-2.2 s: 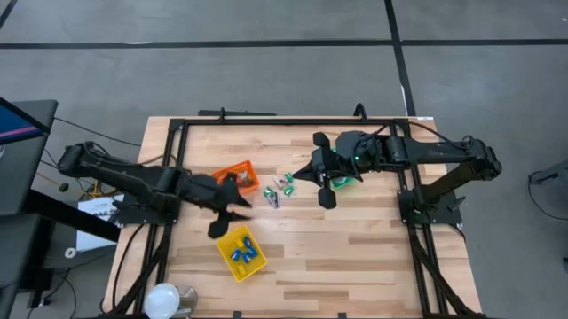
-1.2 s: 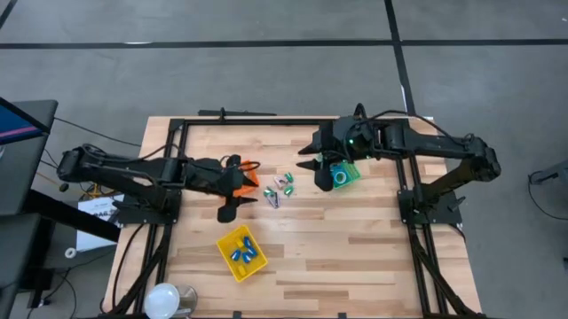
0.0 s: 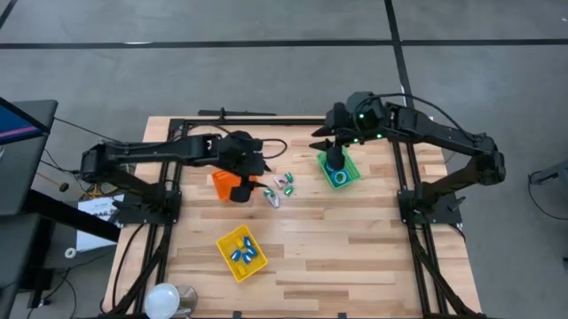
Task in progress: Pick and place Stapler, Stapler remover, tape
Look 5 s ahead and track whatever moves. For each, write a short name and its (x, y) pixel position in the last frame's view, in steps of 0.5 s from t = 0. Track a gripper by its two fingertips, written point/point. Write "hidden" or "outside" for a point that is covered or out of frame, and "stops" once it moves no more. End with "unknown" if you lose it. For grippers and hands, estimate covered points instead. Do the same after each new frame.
lavender staple remover: (273, 200) (273, 200) (273, 200) (273, 200) (274, 201) (276, 201) (276, 201) (277, 200) (278, 198) (280, 185) (268, 169)
robot's left gripper: (270, 173)/(267, 187) (276, 189)/(269, 199) (274, 199)/(267, 208) (272, 195)/(265, 204) (271, 196)/(267, 201) (274, 199)/(270, 203) (272, 200)/(270, 203) (271, 201)/(271, 202) (272, 199)/(272, 199) (272, 188)/(272, 188) (263, 173)/(263, 173)
robot's right gripper: (310, 146)/(311, 136) (317, 134)/(319, 126) (323, 138)/(324, 130) (342, 134)/(343, 125) stops

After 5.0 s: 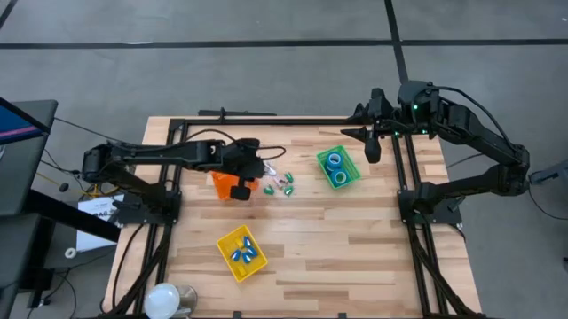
lavender staple remover: (268, 169) (258, 170) (247, 171) (237, 173) (231, 181) (230, 190) (230, 190) (230, 190) hidden (230, 190) (230, 190)
robot's left gripper: (263, 173)/(263, 173) (254, 165)/(254, 165) (240, 165)/(240, 165) (232, 178)/(232, 178) (225, 186)/(225, 186) (226, 184)/(226, 186) (230, 179)/(231, 189) (239, 170)/(241, 186) (253, 163)/(253, 180) (269, 168)/(266, 185) (274, 177)/(270, 191)

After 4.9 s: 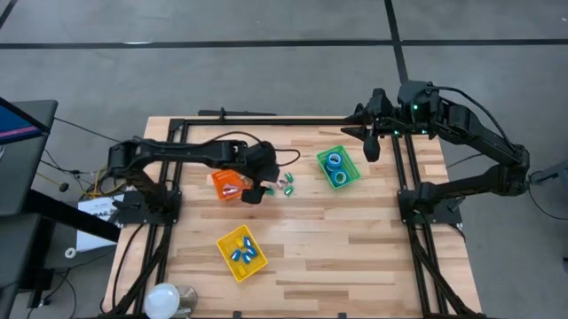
small green stapler: (268, 191) (268, 191) hidden hidden hidden hidden hidden hidden (263, 218) hidden hidden
robot's left gripper: (274, 175)/(270, 190) (275, 182)/(269, 194) (275, 187)/(268, 199) (273, 190)/(267, 199) (272, 191)/(268, 198) (271, 192)/(269, 196) (275, 182)/(273, 186) (274, 196)/(271, 200) (263, 235)/(259, 239) (243, 249)/(239, 252) (238, 248)/(234, 252)

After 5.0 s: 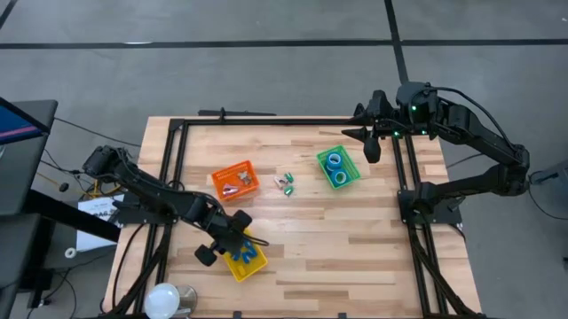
robot's left gripper: (238, 248)/(234, 252) (240, 244)/(232, 254) (249, 213)/(244, 225) (262, 176)/(261, 188) (272, 154)/(272, 167) (280, 163)/(280, 175) (283, 171)/(280, 183) (282, 179)/(279, 189) (280, 184)/(277, 193) stops

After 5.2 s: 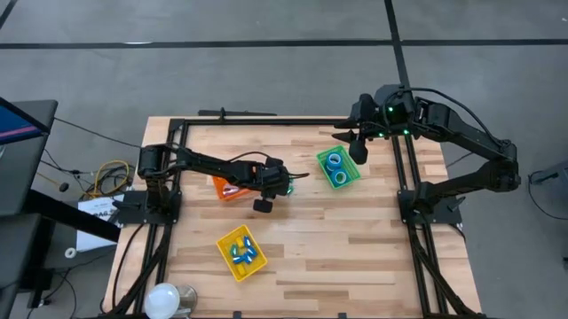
pink staple remover: hidden hidden hidden hidden (272, 168) (260, 161) (246, 177) (236, 184) stops
robot's left gripper: (278, 186)/(277, 190) (279, 189)/(278, 190) (279, 189)/(279, 189) (281, 179)/(281, 179) (276, 173)/(276, 174) (259, 167)/(259, 167) (247, 181)/(247, 181) (235, 186)/(235, 186) (233, 175)/(233, 175) (233, 173)/(234, 178) (235, 168)/(237, 178)

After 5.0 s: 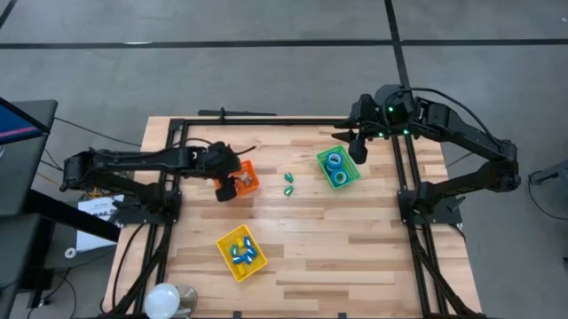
robot's left gripper: (235, 168)/(237, 178) (243, 153)/(247, 163) (243, 150)/(247, 161) stops
robot's right gripper: (332, 135)/(334, 128) (332, 135)/(334, 127) (327, 137)/(329, 129) (310, 147)/(312, 140) (305, 146)/(306, 138) (305, 151)/(307, 144) (313, 149)/(315, 142) (321, 150)/(323, 143) (310, 166)/(313, 153) (291, 171)/(296, 159) (284, 184)/(289, 171)

